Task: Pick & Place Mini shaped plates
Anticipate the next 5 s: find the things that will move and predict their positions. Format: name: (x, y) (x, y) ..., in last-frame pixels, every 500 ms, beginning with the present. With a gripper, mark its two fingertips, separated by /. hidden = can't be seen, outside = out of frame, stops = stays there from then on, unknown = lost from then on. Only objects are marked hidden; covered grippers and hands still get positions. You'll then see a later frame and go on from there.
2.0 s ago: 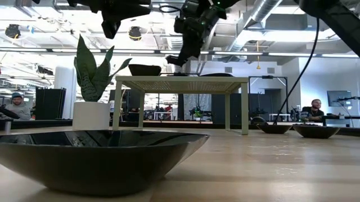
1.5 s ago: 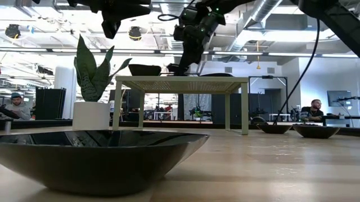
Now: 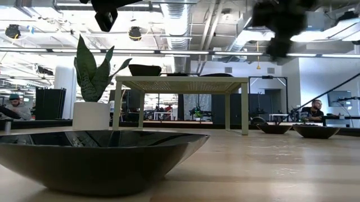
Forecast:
black oval mini plate: (316, 131) (316, 131) (316, 131) (317, 129) (313, 126) (316, 132) (316, 132) (316, 132) (316, 132) (319, 130) (332, 118)
robot's right gripper: (271, 59)/(270, 62) (322, 107)/(321, 108) (319, 129)/(319, 128) (325, 138)/(324, 137) (321, 116)/(321, 116) (294, 60)/(294, 60) (310, 110)/(308, 109) (323, 130)/(321, 127) (311, 129)/(310, 126) (324, 140)/(322, 136) (348, 120)/(347, 120)

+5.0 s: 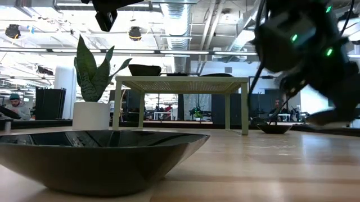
black oval mini plate: (332, 118) (284, 45) (236, 24) (217, 52) (215, 64) (215, 66) (215, 72) (215, 77) stops
robot's right gripper: (348, 120)/(347, 120) (301, 49)/(300, 49) (245, 25)/(245, 25) (227, 57)/(227, 57) (225, 64)/(225, 63) (224, 66)/(224, 66) (225, 67)/(223, 65) (238, 70)/(234, 66) (282, 87)/(278, 86) (287, 114)/(283, 111) (287, 130)/(283, 127)

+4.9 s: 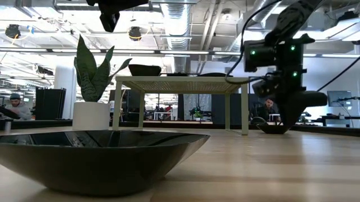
black oval mini plate: (274, 129) (274, 129) (284, 107) (257, 68) (227, 53) (219, 61) (217, 69) (215, 77) stops
robot's left gripper: outside (148, 0)/outside (148, 0)/outside (148, 1)/outside (148, 1)/outside (148, 1)/outside (147, 2)/outside (147, 2)/outside outside outside outside
robot's right gripper: (288, 128)/(284, 126) (285, 131)/(283, 130) (305, 115)/(305, 115) (264, 61)/(264, 61) (225, 48)/(225, 48) (217, 65)/(217, 65) (214, 65)/(215, 64) (230, 40)/(230, 39) (272, 54)/(267, 57) (262, 43)/(256, 47) (246, 53)/(242, 56)

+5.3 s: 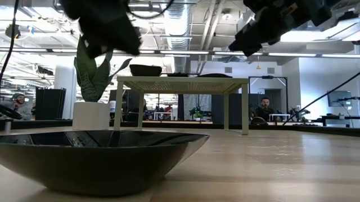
black oval mini plate: (97, 160) (97, 160) (99, 164) (100, 166) (98, 166) (98, 169) (98, 172) (98, 173) (95, 171) (146, 115) (172, 82)
robot's left gripper: (142, 53)/(143, 45) (108, 135)/(108, 129) (112, 143)/(113, 136) (109, 134)/(109, 125) (111, 145)/(111, 137) (121, 129)/(120, 129) (120, 135)/(119, 122) (118, 140)/(115, 122) (114, 162)/(112, 154) (151, 94)/(151, 94) (171, 68)/(171, 68)
robot's right gripper: (233, 45)/(229, 48) (229, 65)/(226, 68) (229, 65)/(225, 67) (228, 64)/(225, 67) (228, 64)/(225, 67) (228, 63)/(224, 66) (228, 63)/(225, 66) (228, 63)/(225, 66) (228, 63)/(224, 65) (225, 43)/(220, 43) (218, 50)/(211, 48)

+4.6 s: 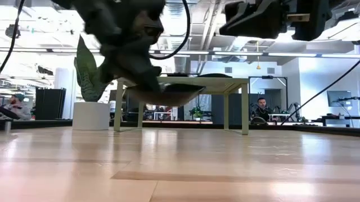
black oval mini plate: (164, 95) (175, 77) (181, 66) (182, 66) (190, 64) (209, 59) (223, 48) (219, 59) (216, 70) stops
robot's left gripper: (157, 92)/(157, 92) (171, 68)/(171, 68) (172, 67)/(172, 67) (173, 68)/(173, 68) (172, 70)/(176, 65) (174, 72)/(178, 68) (174, 70)/(178, 66) (175, 69)/(178, 66) (175, 69)/(178, 66) (175, 63)/(177, 58) (172, 43)/(173, 35)
robot's right gripper: (226, 32)/(220, 32) (210, 50)/(203, 47) (201, 63)/(193, 56) (193, 65)/(193, 64) (193, 64)/(193, 64) (218, 51)/(218, 51) (220, 46)/(220, 46) (211, 60)/(211, 60) (211, 62)/(212, 62) (205, 45)/(206, 44) (219, 63)/(220, 62)

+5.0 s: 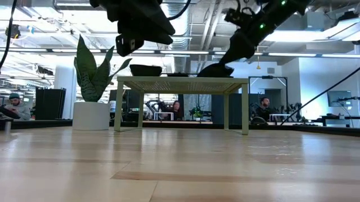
black oval mini plate: (216, 71) (214, 78) stops
black square mini plate: hidden hidden hidden hidden hidden hidden hidden hidden (143, 88) (151, 84) (160, 80)
robot's left gripper: (172, 43)/(173, 35) (172, 43)/(174, 36) (88, 19)/(84, 3) outside outside outside outside outside (143, 76)/(142, 76) (158, 69)/(158, 69) (160, 69)/(160, 69)
robot's right gripper: (219, 63)/(220, 62) (219, 65)/(220, 64) (218, 53)/(218, 54) (219, 51)/(218, 52) (218, 51)/(218, 52) (218, 50)/(217, 51) (217, 49)/(217, 50) (211, 37)/(210, 39) (188, 46)/(185, 46) (171, 65)/(168, 66) (171, 48)/(169, 50)

